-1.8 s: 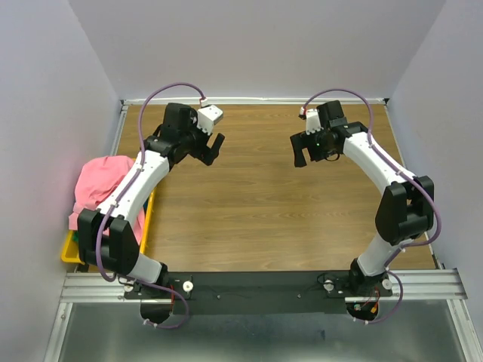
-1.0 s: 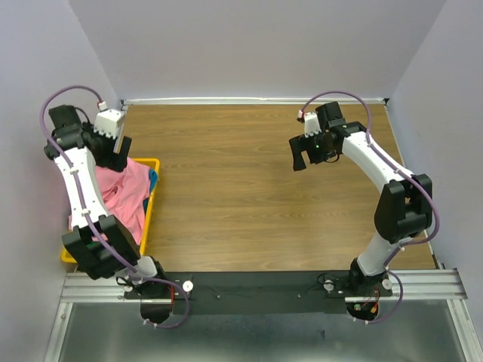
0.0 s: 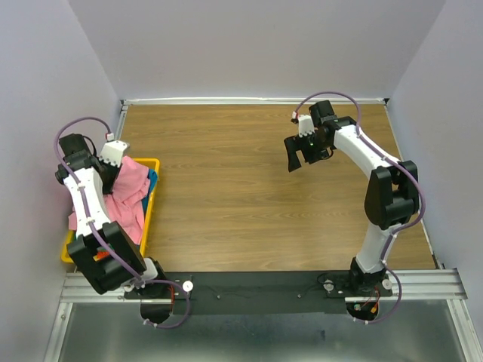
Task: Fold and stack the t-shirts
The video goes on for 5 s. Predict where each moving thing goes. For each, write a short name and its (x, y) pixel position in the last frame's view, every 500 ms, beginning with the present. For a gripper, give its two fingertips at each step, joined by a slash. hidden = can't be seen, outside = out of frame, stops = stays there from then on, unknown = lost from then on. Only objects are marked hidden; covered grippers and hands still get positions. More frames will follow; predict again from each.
pink t-shirt: (113, 198) (118, 172) (149, 128) (221, 90) (245, 136) (248, 157) (246, 157) (247, 157) (262, 160) (271, 161) (269, 160)
robot's left gripper: (111, 188)/(111, 188) (93, 137)/(93, 137) (128, 29)/(128, 29) (201, 7)/(201, 7) (231, 89)/(246, 105) (206, 138)/(220, 150) (203, 153)/(217, 161) (204, 153)/(217, 161) (230, 165)/(241, 174) (247, 179)/(247, 180) (212, 161)/(212, 161)
robot's right gripper: (289, 170)/(308, 163) (289, 170)/(308, 163) (290, 167)/(309, 161) (323, 155)/(344, 153) (327, 158)/(348, 157) (300, 169)/(317, 164) (254, 185)/(267, 176) (268, 183)/(268, 183) (298, 183)/(298, 183) (305, 182)/(305, 182) (333, 170)/(333, 170)

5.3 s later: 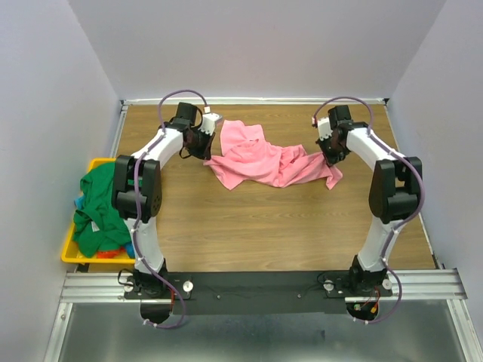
robot's left gripper: (210, 158)/(210, 158) (193, 149)/(203, 154) (197, 157)/(206, 163) (200, 161)/(209, 166) (199, 155)/(209, 162) (201, 146)/(210, 152) (205, 168)/(205, 168) (210, 156)/(210, 156) (190, 151)/(201, 157) (189, 154)/(201, 162) (190, 153)/(201, 162)
robot's right gripper: (329, 165)/(329, 165) (327, 164)/(340, 158) (326, 177)/(333, 174) (327, 188)/(332, 186) (342, 190)/(342, 190) (354, 184)/(354, 184) (356, 186)/(356, 186) (360, 182)/(360, 182) (356, 190)/(356, 190) (348, 195)/(363, 187) (350, 196)/(359, 188)

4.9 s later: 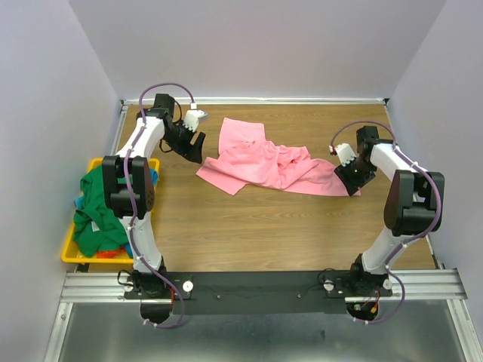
pink t-shirt: (269, 164) (269, 164) (269, 164) (269, 164) (269, 164) (269, 164) (269, 164) (269, 164) (269, 164) (276, 148) (282, 128)
robot's left gripper: (190, 153)/(201, 161) (190, 156)/(201, 164) (189, 160)/(197, 171) (194, 163)/(202, 172) (195, 165)/(198, 176) (197, 160)/(195, 172) (199, 168)/(196, 178) (204, 168)/(200, 178) (202, 174)/(201, 176) (200, 170)/(200, 170) (185, 79)/(185, 79)
robot's right gripper: (350, 194)/(359, 187) (350, 198)/(357, 191) (354, 194)/(354, 194) (354, 194)/(354, 194) (354, 194)/(354, 194) (354, 194)/(354, 194) (354, 195)/(354, 195) (354, 195)/(354, 195) (354, 195)/(354, 195) (354, 191)/(354, 191) (378, 103)/(378, 103)

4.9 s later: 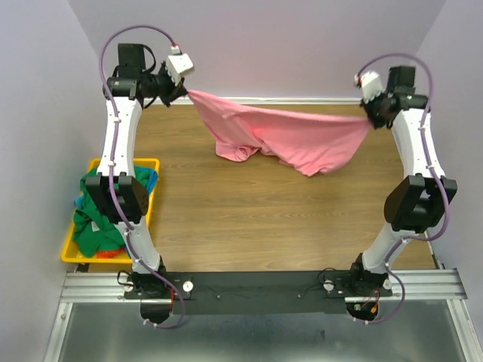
pink t-shirt: (282, 134) (278, 87) (279, 68) (281, 115) (281, 142) (279, 161) (278, 177) (279, 175) stops
robot's left gripper: (187, 91)/(187, 91) (166, 30)/(166, 30) (112, 16)/(112, 16) (58, 50)/(58, 50) (177, 112)/(177, 112) (197, 128)/(197, 128) (205, 103)/(205, 103) (206, 115)/(206, 115) (204, 118)/(204, 118) (205, 112)/(205, 112) (197, 114)/(206, 120)
robot's right gripper: (372, 122)/(372, 122) (403, 52)/(403, 52) (449, 16)/(449, 16) outside (377, 113)/(377, 113) (356, 144)/(356, 144) (357, 129)/(357, 129) (357, 125)/(357, 125) (356, 119)/(356, 119) (357, 120)/(357, 120) (357, 126)/(369, 121)

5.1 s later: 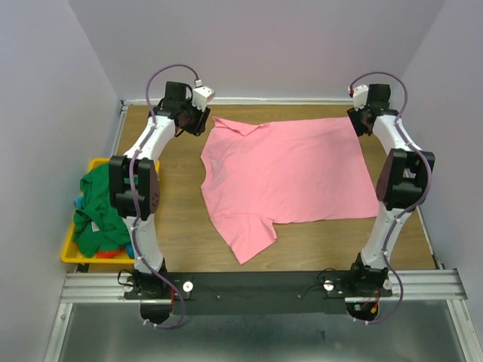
pink t-shirt: (281, 175) (283, 175) (279, 175) (278, 175) (280, 177) (278, 181) (276, 184) stops
robot's left gripper: (197, 125)/(204, 130) (210, 154)/(213, 156) (198, 150)/(202, 153) (201, 174)/(204, 179) (197, 189)/(200, 193) (196, 173)/(199, 179) (206, 111)/(212, 117) (221, 118)/(230, 124) (201, 113)/(215, 120) (197, 114)/(211, 120) (195, 118)/(209, 123)
robot's right gripper: (358, 132)/(371, 126) (353, 175)/(360, 171) (348, 185)/(355, 181) (352, 192)/(358, 188) (355, 204)/(360, 200) (352, 205)/(358, 202) (350, 146)/(355, 143) (348, 140)/(353, 137) (346, 137)/(355, 133) (344, 133)/(353, 129) (346, 131)/(346, 131)

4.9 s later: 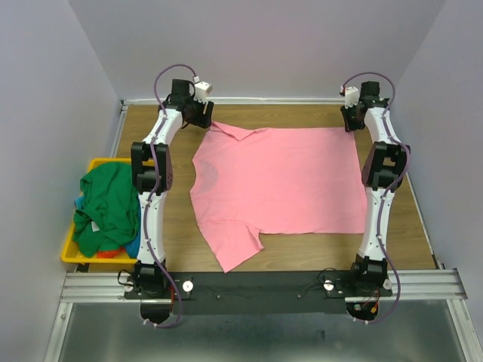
pink t-shirt: (275, 186) (275, 184) (275, 184) (275, 184) (275, 183) (276, 183) (276, 186) (276, 191) (277, 195) stops
robot's left gripper: (195, 118)/(209, 123) (201, 116)/(213, 121) (204, 118)/(215, 121) (211, 120)/(214, 121) (212, 112)/(212, 112) (209, 106)/(209, 106) (207, 112)/(207, 112) (214, 132)/(214, 132) (211, 163)/(211, 163) (211, 171)/(211, 171) (215, 168)/(215, 168)
robot's right gripper: (345, 131)/(348, 130) (345, 131)/(345, 131) (345, 130)/(345, 130) (345, 131)/(345, 131) (346, 131)/(346, 131) (348, 135)/(348, 135) (351, 135)/(351, 135) (356, 138)/(356, 138) (354, 157)/(354, 157) stops

